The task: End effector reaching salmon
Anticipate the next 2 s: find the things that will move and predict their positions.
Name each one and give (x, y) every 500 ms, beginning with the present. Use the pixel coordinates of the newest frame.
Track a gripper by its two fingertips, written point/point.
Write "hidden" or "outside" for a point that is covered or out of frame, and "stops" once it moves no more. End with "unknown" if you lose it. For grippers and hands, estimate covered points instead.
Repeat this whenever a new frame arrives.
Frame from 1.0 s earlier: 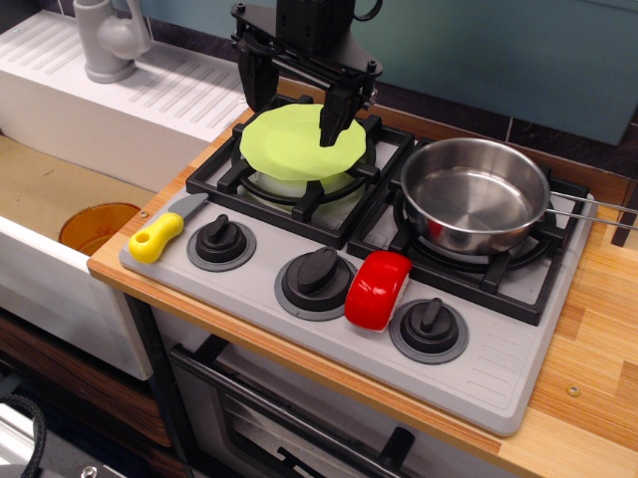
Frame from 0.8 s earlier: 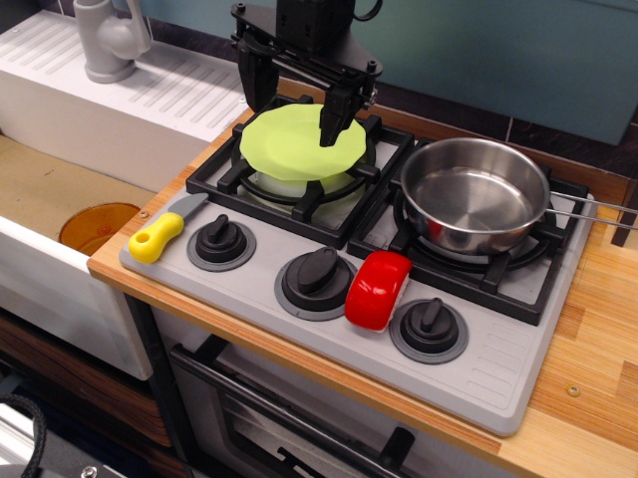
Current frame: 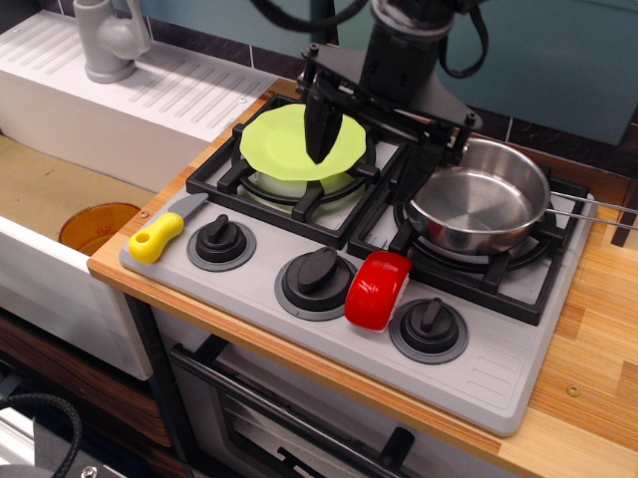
black robot gripper: (317, 163)/(401, 204) (309, 210)/(394, 246) (316, 259)/(405, 293) (320, 274)/(405, 308) (328, 289)/(410, 323)

